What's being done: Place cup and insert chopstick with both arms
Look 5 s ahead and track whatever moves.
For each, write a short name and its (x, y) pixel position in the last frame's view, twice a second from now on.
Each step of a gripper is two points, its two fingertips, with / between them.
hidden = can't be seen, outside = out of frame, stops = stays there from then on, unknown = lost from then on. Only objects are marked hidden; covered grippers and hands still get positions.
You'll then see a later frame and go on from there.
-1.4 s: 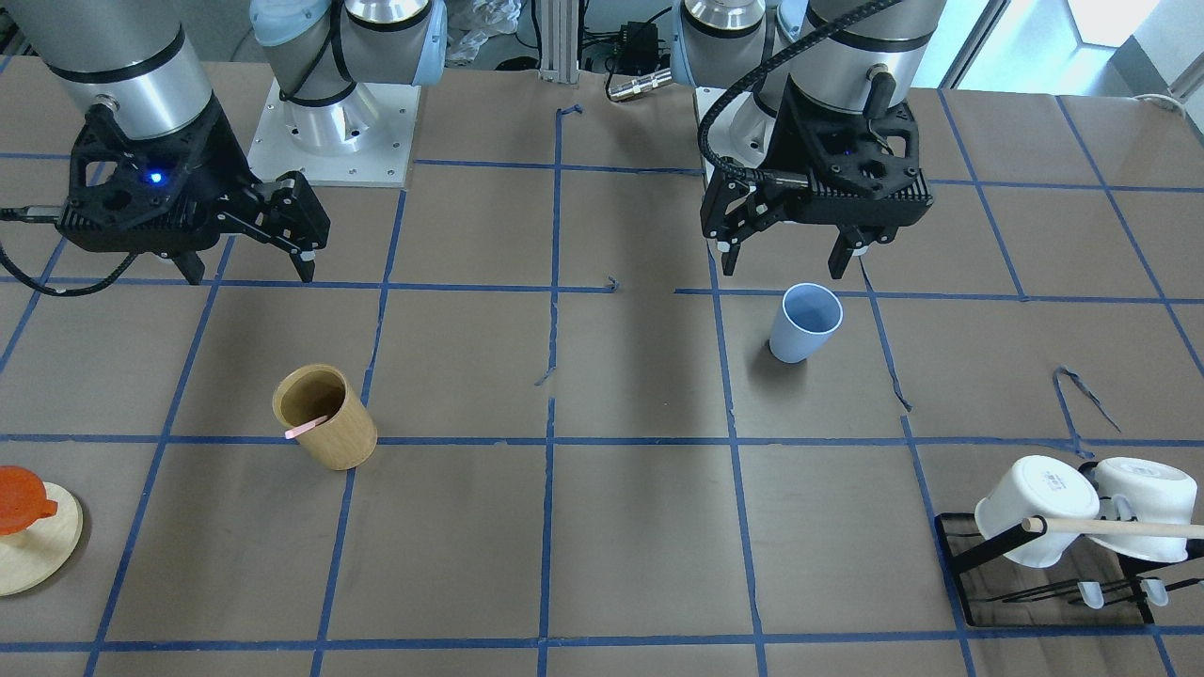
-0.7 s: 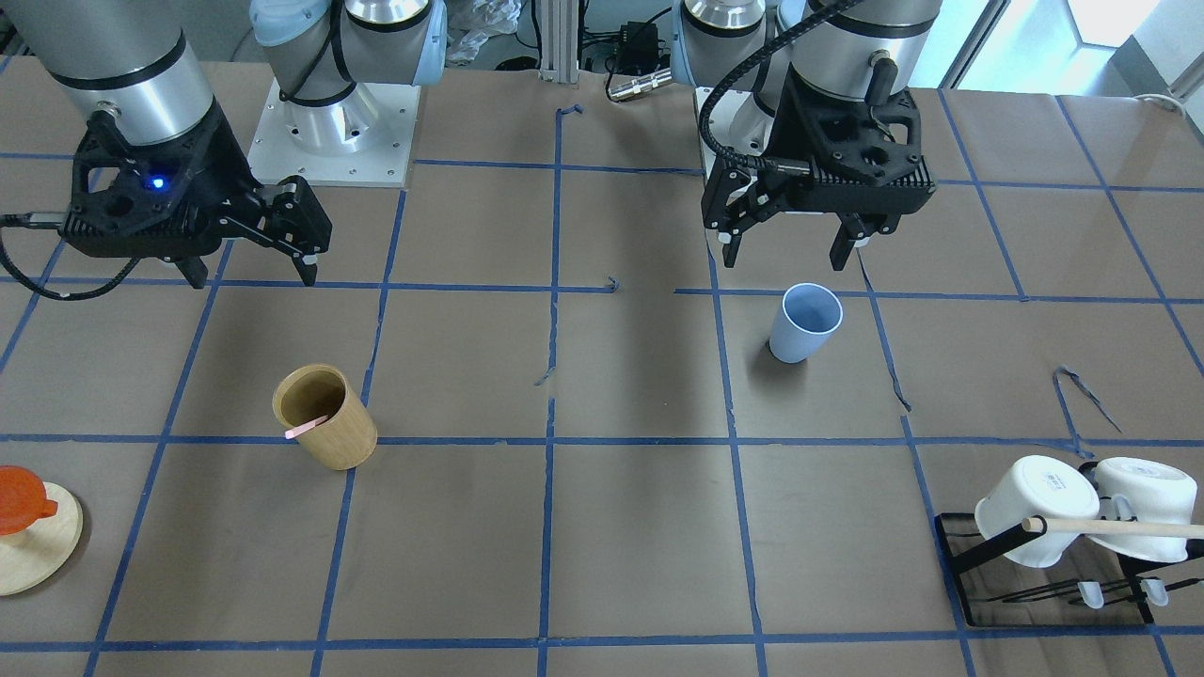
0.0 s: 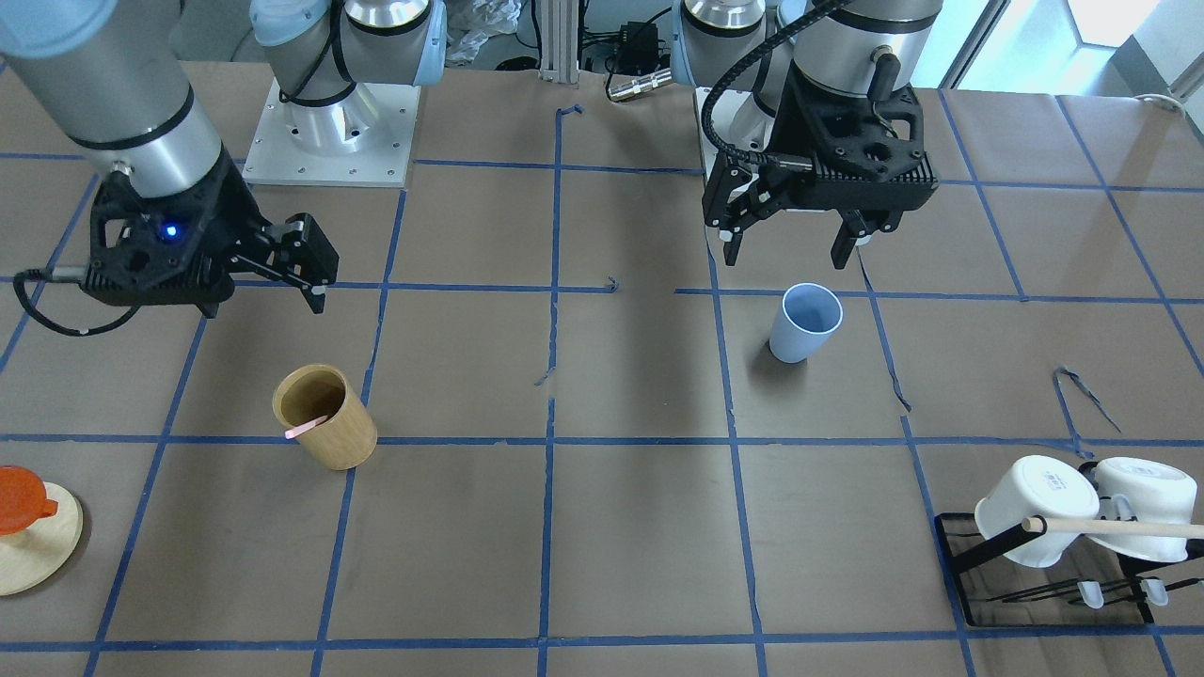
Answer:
light blue cup: (805, 323) (805, 323) (805, 323) (805, 323) (802, 323) (795, 323) (790, 323) (798, 325) (742, 345) (673, 348) (585, 326)
pink chopstick: (314, 423) (314, 423) (314, 423) (314, 423) (314, 423) (314, 423) (314, 423) (313, 422) (302, 407) (293, 399) (286, 400)
robot's left gripper: (832, 262)/(734, 260) (833, 262)/(735, 260) (828, 278)/(739, 279) (827, 319)/(754, 318) (811, 318)/(749, 322) (806, 314)/(749, 320) (796, 315)/(753, 321) (779, 328)/(775, 329) (755, 355)/(751, 356) (627, 351)/(624, 352) (545, 324)/(542, 325)
robot's right gripper: (317, 311)/(220, 313) (319, 409)/(225, 412) (343, 423)/(256, 426) (343, 405)/(262, 409) (332, 416)/(279, 418) (331, 424)/(280, 427) (317, 421)/(296, 422) (308, 418)/(301, 418) (297, 410)/(290, 411) (281, 384)/(273, 384) (276, 391)/(267, 392)

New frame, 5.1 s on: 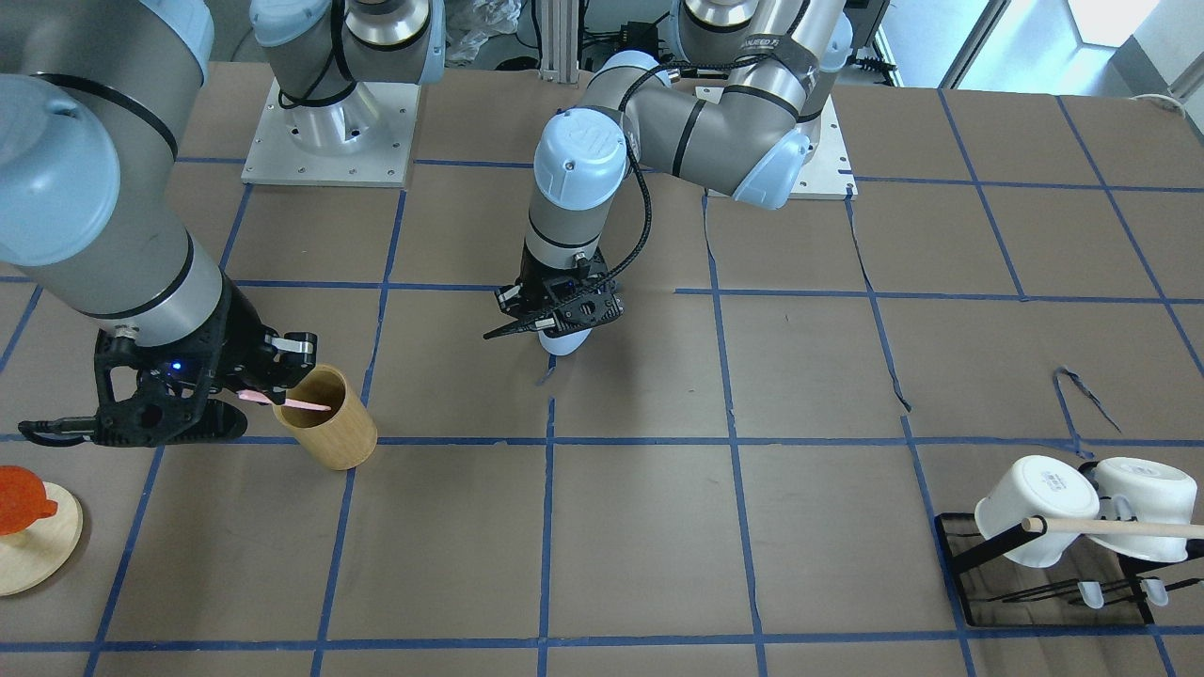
pink chopstick: (284, 401) (321, 377) (357, 353) (405, 323) (483, 276) (514, 272) (544, 267) (548, 279) (549, 293) (547, 302) (544, 311)
robot's left gripper: (542, 322)/(539, 323) (562, 322)/(521, 333) (643, 317)/(570, 343) (771, 262)/(684, 276) (860, 226)/(766, 226) (873, 232)/(778, 229) stops
robot's right gripper: (279, 394)/(271, 394) (300, 389)/(292, 390) (307, 357)/(298, 358) (410, 312)/(401, 313) (482, 261)/(475, 262) (531, 225)/(524, 226) (547, 252)/(540, 252) (547, 270)/(540, 270) (544, 272)/(537, 272) (561, 279)/(514, 282) (468, 308)/(388, 316)

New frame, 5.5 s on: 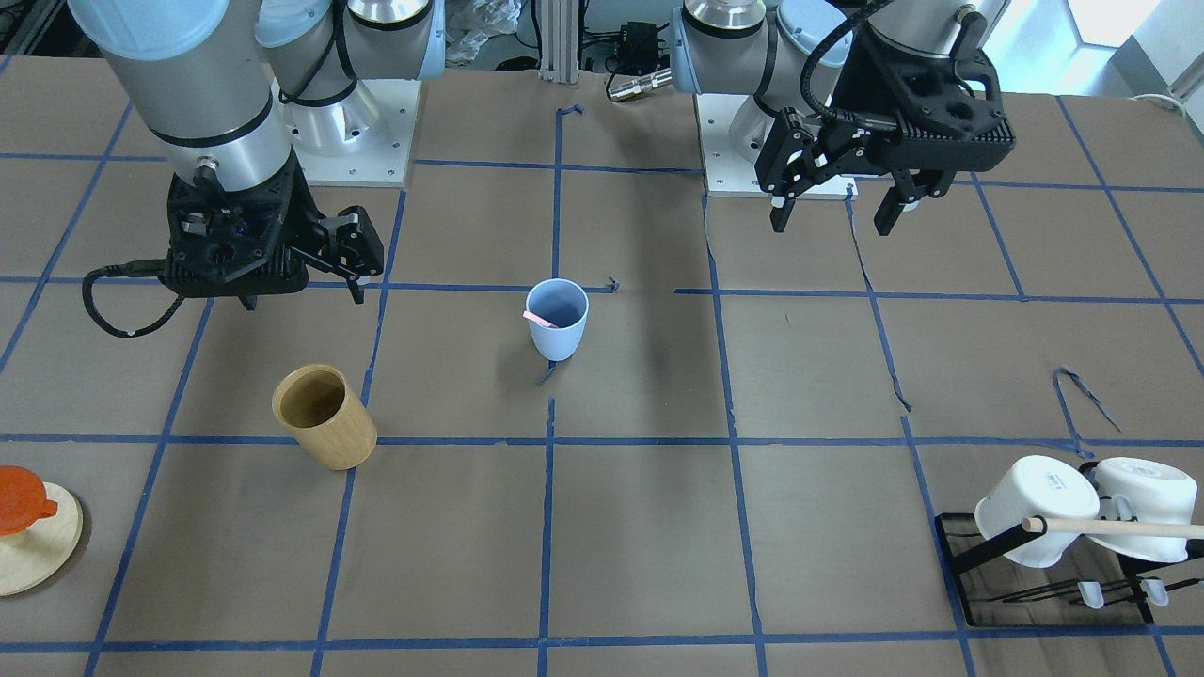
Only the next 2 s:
robot's right gripper: (355, 298)/(260, 303) (340, 290)/(238, 291) (344, 277)/(244, 279) (321, 260)/(218, 257) (322, 259)/(219, 256)

